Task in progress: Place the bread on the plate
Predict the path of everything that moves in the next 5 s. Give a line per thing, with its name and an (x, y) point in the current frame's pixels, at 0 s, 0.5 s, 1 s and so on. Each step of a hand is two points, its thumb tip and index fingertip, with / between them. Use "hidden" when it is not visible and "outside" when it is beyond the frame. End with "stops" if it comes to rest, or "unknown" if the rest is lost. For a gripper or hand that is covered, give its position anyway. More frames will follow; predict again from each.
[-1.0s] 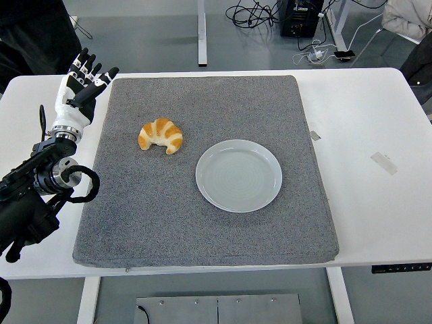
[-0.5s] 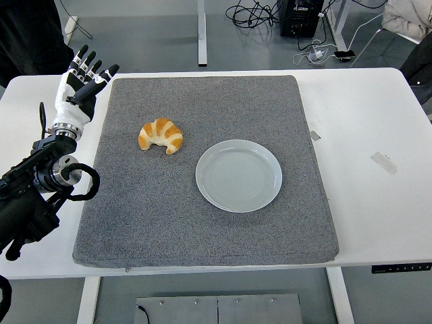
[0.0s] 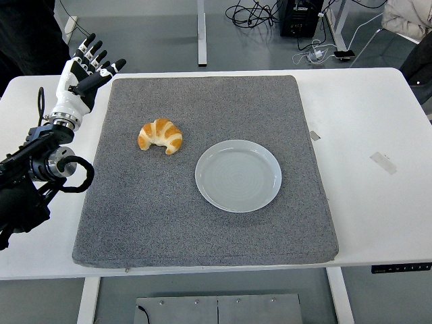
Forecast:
croissant bread: (161, 135) (161, 135) (161, 135) (161, 135) (161, 135) (161, 135) (161, 135) (161, 135) (161, 136) (160, 131) (166, 108)
left five-fingered robot hand: (124, 61)/(93, 35) (123, 69)/(102, 23) (141, 104)/(140, 47) (147, 137)/(161, 83) (153, 144)/(169, 94) (152, 146)/(171, 100) (162, 148)/(181, 104) (162, 148)/(181, 109) (165, 150)/(183, 123) (165, 144)/(180, 124) (170, 120)/(186, 102)

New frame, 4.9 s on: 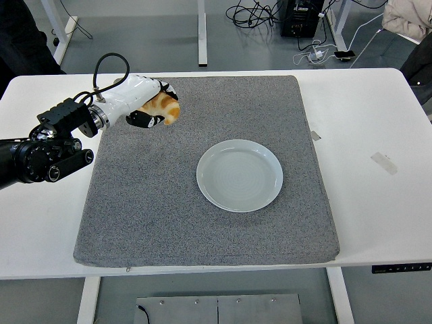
croissant bread: (159, 106) (204, 119) (226, 148) (237, 172) (236, 177) (237, 178) (243, 165) (233, 168) stops
left five-fingered robot hand: (163, 118)/(178, 99) (205, 131)/(225, 114) (227, 159)/(248, 144) (237, 183)/(259, 169) (236, 187)/(258, 173) (237, 188)/(259, 173) (239, 173)/(269, 141) (233, 126)/(253, 77) (202, 61)/(194, 5) (145, 47)/(123, 9) (110, 38)/(80, 11)

